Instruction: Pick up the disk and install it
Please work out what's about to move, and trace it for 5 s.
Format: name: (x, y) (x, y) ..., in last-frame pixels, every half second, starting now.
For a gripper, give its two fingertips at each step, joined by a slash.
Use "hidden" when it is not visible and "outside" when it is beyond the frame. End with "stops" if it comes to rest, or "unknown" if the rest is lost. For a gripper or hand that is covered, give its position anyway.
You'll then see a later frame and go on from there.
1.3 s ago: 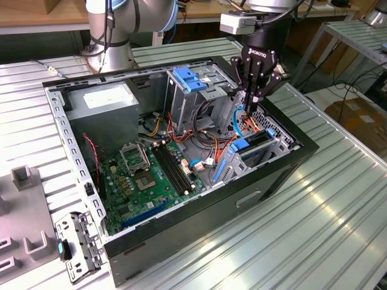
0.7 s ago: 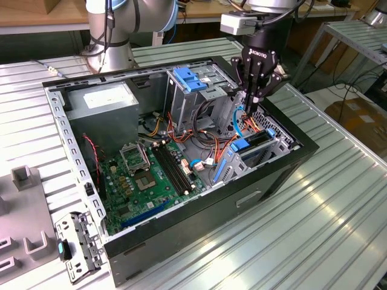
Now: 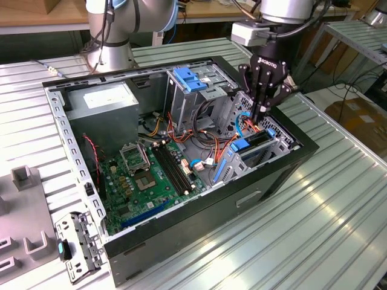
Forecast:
gripper: (256, 117)/(258, 118) (257, 121)/(259, 122) (255, 121)/(258, 123) (256, 126)/(258, 127) (256, 126)/(258, 128) (256, 127)/(258, 129) stops

